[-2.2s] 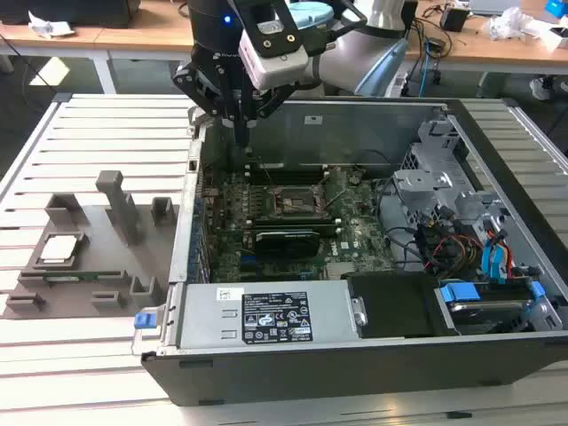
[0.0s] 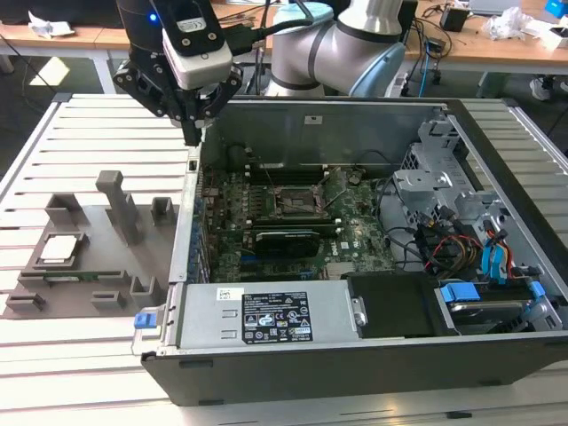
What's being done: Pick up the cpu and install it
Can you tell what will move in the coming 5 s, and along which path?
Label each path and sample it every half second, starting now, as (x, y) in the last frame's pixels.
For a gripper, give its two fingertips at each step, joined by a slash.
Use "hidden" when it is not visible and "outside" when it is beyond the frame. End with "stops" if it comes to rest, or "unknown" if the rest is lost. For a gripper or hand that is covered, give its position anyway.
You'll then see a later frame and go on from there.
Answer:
gripper: (195, 146)/(195, 146) (188, 146)/(187, 146) (179, 146)/(179, 146) (173, 146)/(173, 146) (167, 146)/(167, 146) (159, 146)/(159, 146) (148, 146)/(148, 146) (133, 146)/(133, 146) (123, 146)/(122, 146) (109, 147)/(108, 147) (97, 147)/(97, 147)

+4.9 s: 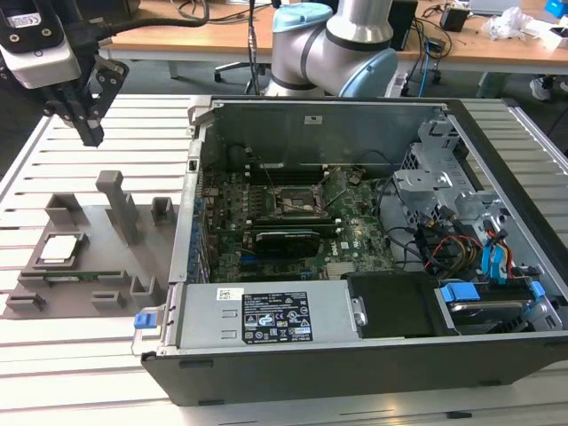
gripper: (100, 147)/(100, 147) (91, 147)/(90, 147) (83, 147)/(83, 147) (71, 147)/(71, 147) (63, 147)/(63, 147) (56, 147)/(55, 147) (47, 147)/(46, 147) (40, 147)/(39, 147) (32, 148)/(31, 148) (24, 148)/(24, 148) (17, 148)/(17, 148)

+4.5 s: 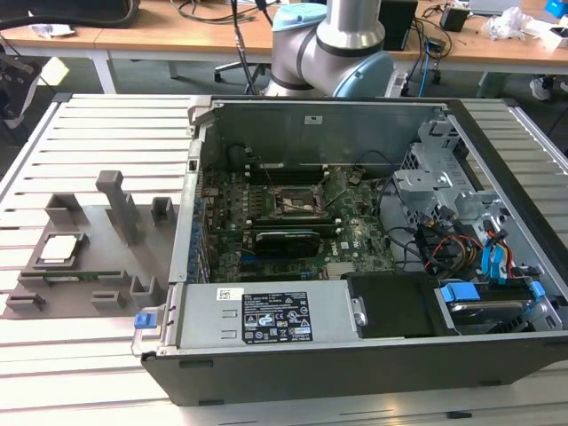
gripper: (24, 148)/(24, 148) (17, 148)/(17, 148) (10, 148)/(10, 148) (3, 148)/(2, 148) outside outside outside outside stops

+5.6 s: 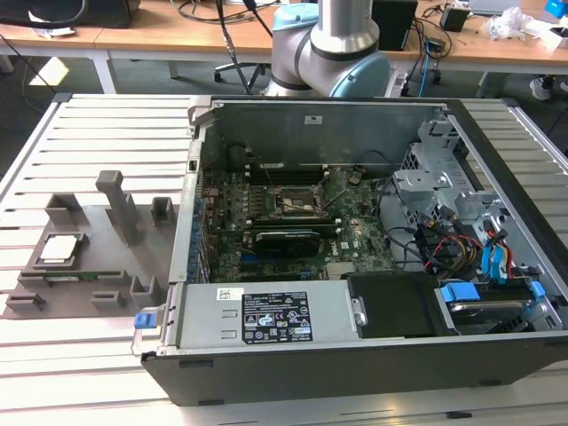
gripper: outside outside (2, 148)/outside (4, 148)/outside (4, 148)/outside (8, 154)/outside (11, 158)/outside (14, 162)/outside (16, 165)/outside stops

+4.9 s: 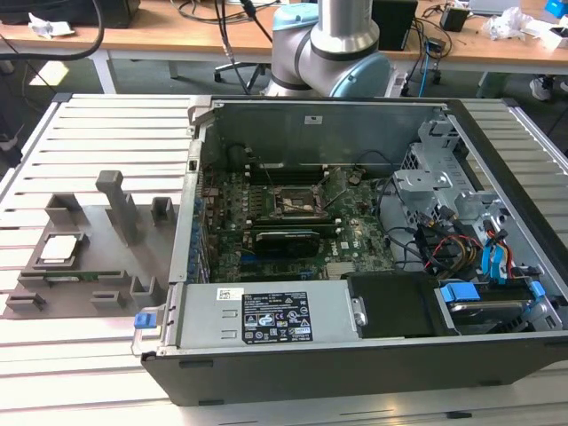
gripper: (18, 168)/outside (19, 170)/outside (20, 171)/outside (21, 172)/outside (22, 174)/outside (23, 175)/outside (24, 177)/outside (25, 178)/outside (26, 180)/outside stops

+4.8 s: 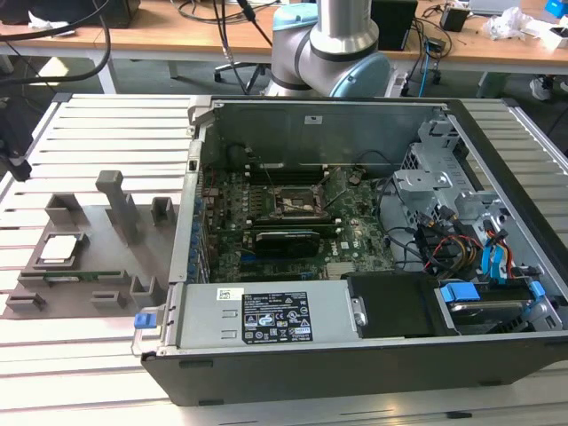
gripper: (28, 182)/outside (29, 183)/outside (30, 185)/outside (31, 186)/outside (32, 187)/outside (33, 189)/outside (33, 190)/outside stops

